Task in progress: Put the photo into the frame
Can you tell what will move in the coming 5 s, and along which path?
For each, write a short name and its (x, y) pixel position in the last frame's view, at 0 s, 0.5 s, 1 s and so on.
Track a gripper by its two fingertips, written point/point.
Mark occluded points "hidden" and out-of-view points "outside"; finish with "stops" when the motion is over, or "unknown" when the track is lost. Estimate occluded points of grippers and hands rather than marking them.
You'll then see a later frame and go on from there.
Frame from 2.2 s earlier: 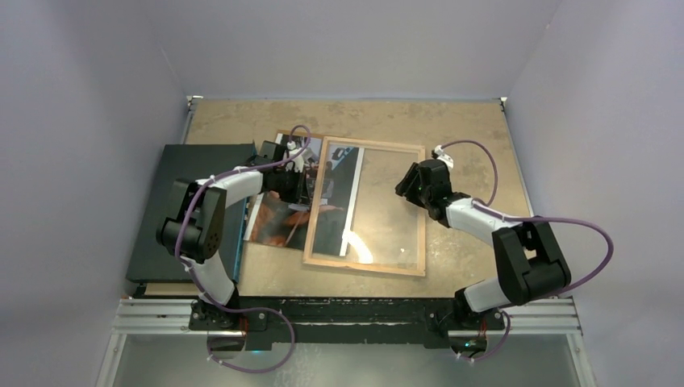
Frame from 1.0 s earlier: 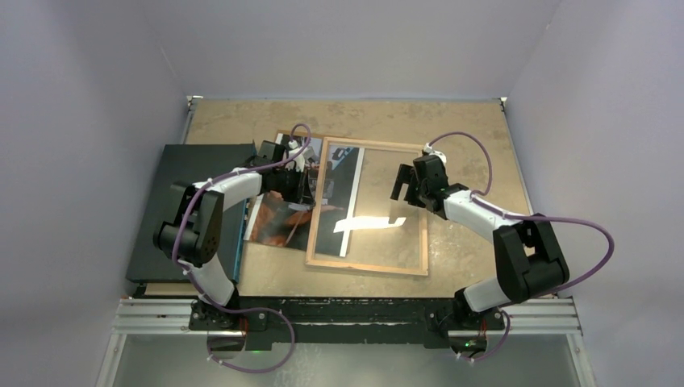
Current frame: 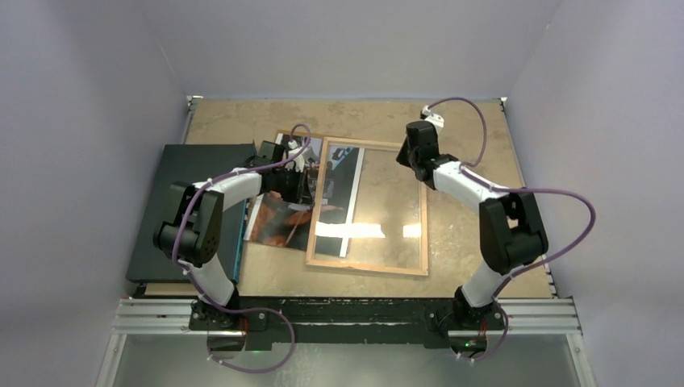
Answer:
wooden picture frame with glass: (371, 205) (371, 205) (371, 205) (371, 205) (371, 205) (371, 205) (371, 205) (371, 205) (379, 204) (393, 202) (398, 203)
robot's left gripper: (314, 203)/(314, 203) (313, 203)/(314, 203) (313, 203)/(314, 204) (311, 201)/(312, 201) (311, 201)/(312, 201) (307, 202)/(307, 202) (268, 162)/(269, 162) (272, 184)/(272, 184) (288, 201)/(288, 202) stops
robot's right gripper: (403, 153)/(405, 154) (410, 157)/(410, 157) (410, 161)/(410, 161) (410, 158)/(410, 158) (365, 154)/(367, 155) (348, 210)/(351, 210) (304, 190)/(308, 190) (304, 202)/(305, 201) (322, 195)/(323, 195) (329, 184)/(330, 184) (332, 161)/(333, 161)

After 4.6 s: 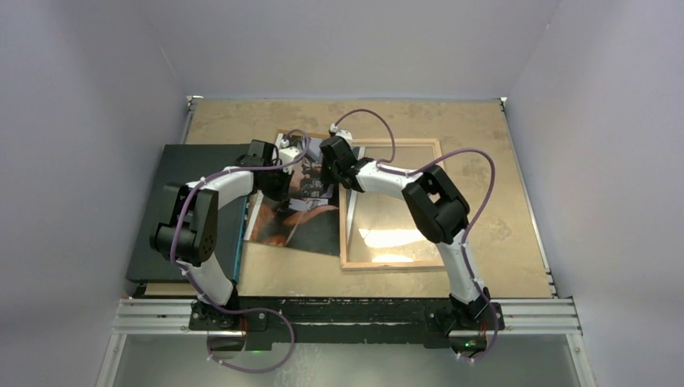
wooden picture frame with glass: (394, 202) (400, 203) (409, 209) (412, 213) (415, 213) (424, 216) (431, 217) stops
robot's left gripper: (286, 197)/(287, 198) (286, 197)/(287, 198) (287, 197)/(287, 198) (286, 197)/(287, 197) (286, 197)/(287, 197) (288, 197)/(288, 197) (295, 193)/(296, 193) (260, 155)/(263, 157) (259, 161)/(260, 162) (265, 165)/(266, 166) (265, 170)/(267, 170)
robot's right gripper: (322, 175)/(323, 175) (341, 156)/(342, 156) (359, 154)/(359, 154) (347, 176)/(353, 177) (338, 227)/(342, 227) (352, 229)/(361, 229) (347, 206)/(364, 210) (346, 195)/(363, 200) stops

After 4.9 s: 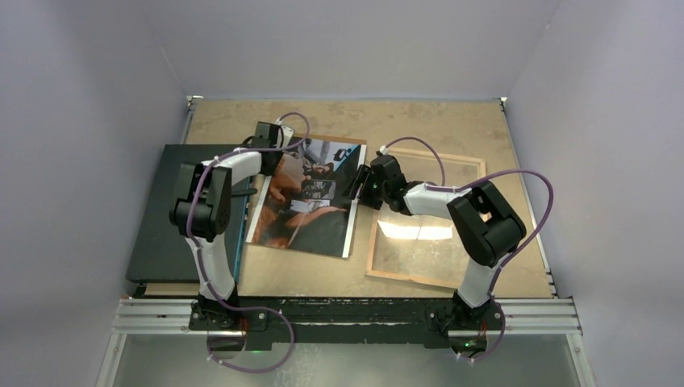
robot's right gripper: (344, 195)/(358, 201) (340, 204)/(357, 207) (340, 205)/(358, 206) (337, 210)/(360, 210) (331, 241)/(354, 243) (329, 261)/(349, 263) (330, 259)/(349, 262) (339, 233)/(356, 240) (334, 241)/(354, 245) (336, 251)/(355, 255) (335, 248)/(350, 252)

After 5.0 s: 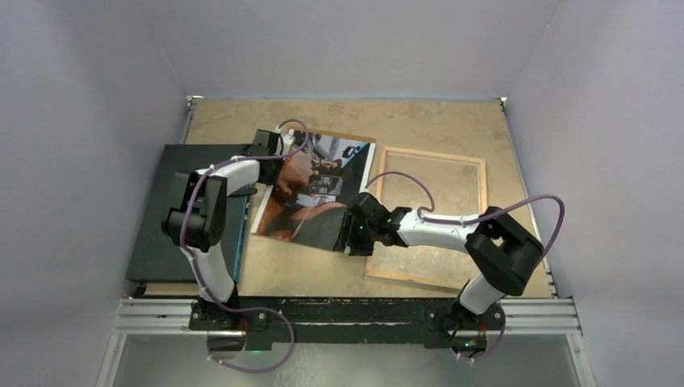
printed photo: (315, 190) (315, 189) (315, 188) (317, 183) (319, 175) (323, 169) (327, 164) (330, 165) (330, 165) (324, 163) (319, 154)
robot's left gripper: (268, 180)/(269, 180) (268, 181)/(269, 181) (268, 181)/(269, 182) (269, 171)/(279, 176) (289, 166)/(298, 188) (295, 193)/(299, 218) (300, 198)/(301, 200) (298, 190)/(298, 192) (297, 187)/(297, 188) (295, 180)/(295, 181) (290, 159)/(290, 161)
robot's right gripper: (335, 248)/(349, 252) (335, 241)/(348, 246) (345, 244)/(350, 246) (345, 232)/(345, 232) (336, 194)/(336, 194) (323, 178)/(323, 178) (324, 174)/(324, 174) (353, 162)/(370, 157) (360, 197)/(369, 174) (341, 186)/(346, 169) (345, 163)/(345, 163)

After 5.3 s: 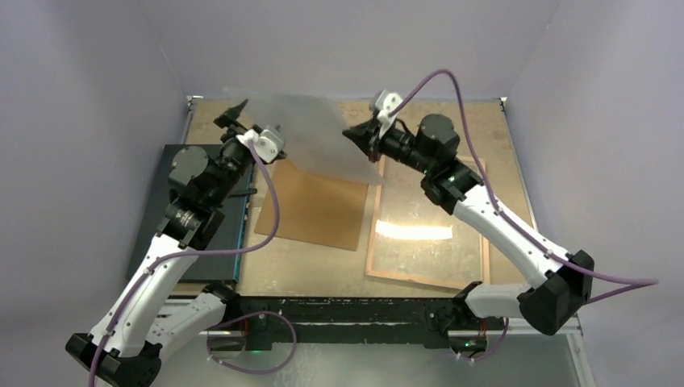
printed photo: (314, 137) (347, 163) (380, 190) (408, 213) (414, 215) (419, 214) (424, 214) (425, 215) stops
robot's left gripper: (248, 99)/(278, 124) (222, 77)/(265, 98) (286, 144)/(304, 168) (329, 175)/(338, 200) (344, 199)/(347, 217) (358, 223)/(358, 240) (359, 225)/(359, 242) (358, 225)/(359, 241) (358, 223)/(358, 241) (342, 196)/(347, 218) (338, 185)/(345, 208)
robot's right gripper: (343, 130)/(343, 130) (385, 117)/(385, 117) (440, 159)/(440, 159) (460, 180)/(460, 180) (464, 180)/(464, 180) (455, 174)/(455, 174) (461, 170)/(461, 170) (455, 172)/(455, 172) (440, 181)/(465, 175) (449, 169)/(481, 169) (447, 150)/(478, 161)

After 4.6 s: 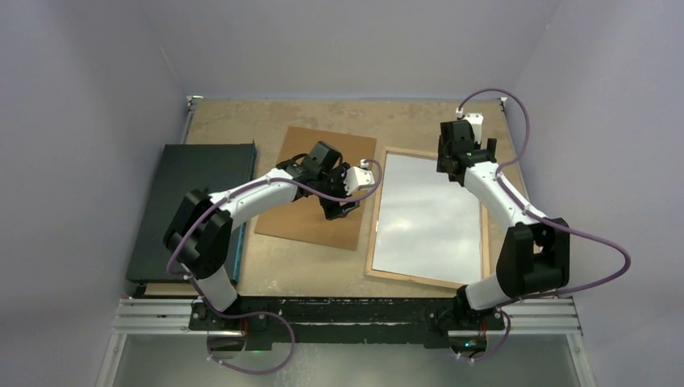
robot's left gripper: (341, 193)/(346, 216) (330, 179)/(339, 201) (267, 147)/(285, 160) (250, 158)/(264, 167) (252, 157)/(265, 166) (258, 155)/(270, 164) (271, 160)/(281, 170) (264, 154)/(270, 160) (271, 163)/(276, 168) (277, 166)/(282, 170) (283, 169)/(288, 173)
robot's right gripper: (453, 166)/(485, 169) (428, 154)/(457, 164) (345, 182)/(371, 184) (338, 189)/(366, 194) (344, 189)/(371, 196) (342, 184)/(368, 193) (343, 183)/(368, 193) (344, 182)/(369, 193) (342, 181)/(367, 193) (344, 182)/(366, 197) (349, 174)/(370, 191)

